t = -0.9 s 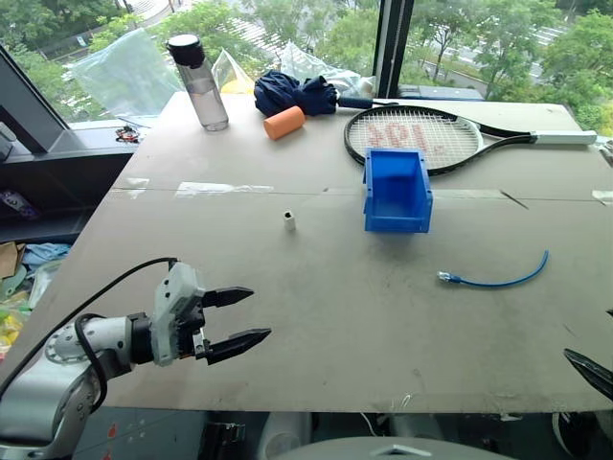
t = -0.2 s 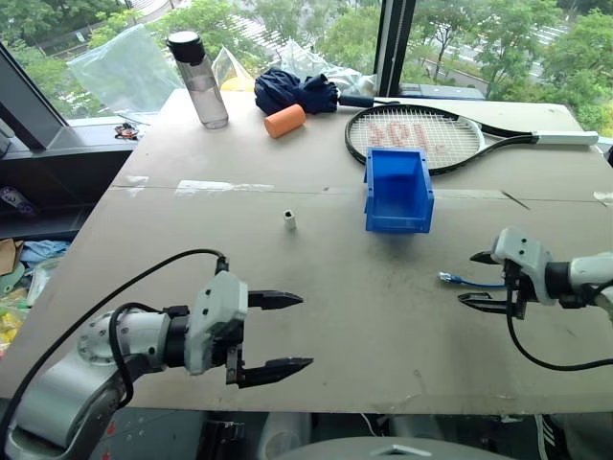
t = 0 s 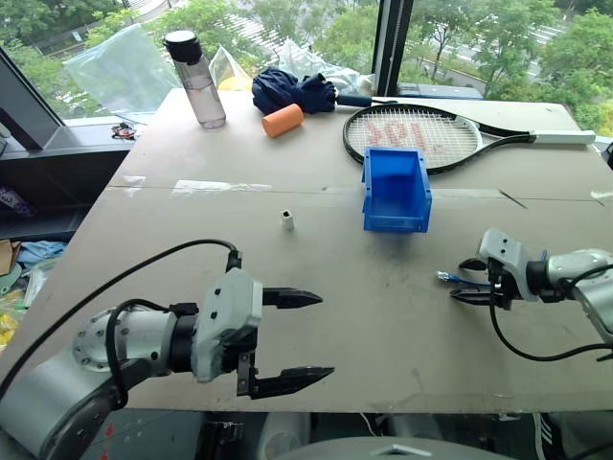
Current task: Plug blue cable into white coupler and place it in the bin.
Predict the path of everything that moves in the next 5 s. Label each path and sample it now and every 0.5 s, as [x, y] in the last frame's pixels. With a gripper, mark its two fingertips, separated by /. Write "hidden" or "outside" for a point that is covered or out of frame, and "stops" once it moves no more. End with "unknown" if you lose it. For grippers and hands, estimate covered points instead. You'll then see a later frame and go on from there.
blue cable: [499, 283] [463, 280] [409, 274] [415, 275] [419, 275] [423, 267] [420, 240] [423, 217] [428, 207] [431, 207] [437, 207]
left gripper: [323, 300]/[334, 370] [316, 293]/[331, 363] [297, 280]/[311, 334] [325, 261]/[339, 302] [354, 260]/[362, 292] [370, 271]/[371, 277] [367, 255]/[367, 259] [369, 238]/[368, 242] [378, 229]/[377, 233] [382, 228]/[381, 232] [343, 217]/[349, 230]
right gripper: [458, 265]/[449, 293] [419, 277]/[418, 285] [366, 279]/[366, 287] [404, 280]/[394, 308] [441, 293]/[421, 325] [446, 293]/[422, 321] [417, 264]/[395, 280] [393, 239]/[375, 246] [388, 232]/[378, 238] [397, 225]/[386, 227] [399, 224]/[390, 226]

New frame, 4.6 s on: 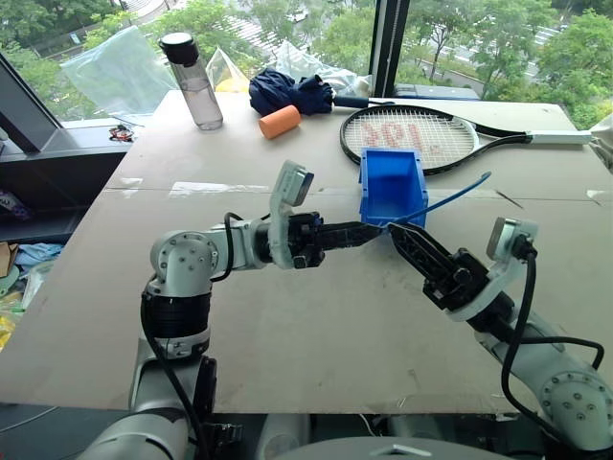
blue cable: [432, 207] [439, 207] [445, 208] [430, 207] [404, 206] [378, 208] [364, 210] [350, 212] [348, 209] [383, 186] [419, 163]
white coupler: hidden hidden [289, 220] [304, 235] [329, 259] [349, 278] [349, 280] [349, 282] [352, 276] [368, 245] [383, 213]
left gripper: [382, 228]/[381, 232] [333, 214]/[341, 229] [284, 200]/[300, 227] [298, 217]/[312, 242] [331, 251]/[338, 270] [358, 278]/[358, 292] [358, 279]/[359, 293] [358, 280]/[359, 294] [355, 277]/[358, 292] [337, 258]/[350, 281] [319, 239]/[343, 271]
right gripper: [399, 223]/[388, 224] [399, 224]/[390, 226] [399, 225]/[392, 229] [388, 234]/[383, 238] [371, 249]/[367, 254] [355, 264]/[352, 269] [353, 266]/[350, 273] [350, 268]/[348, 276] [351, 262]/[349, 270] [373, 223]/[371, 230] [395, 185]/[393, 190]

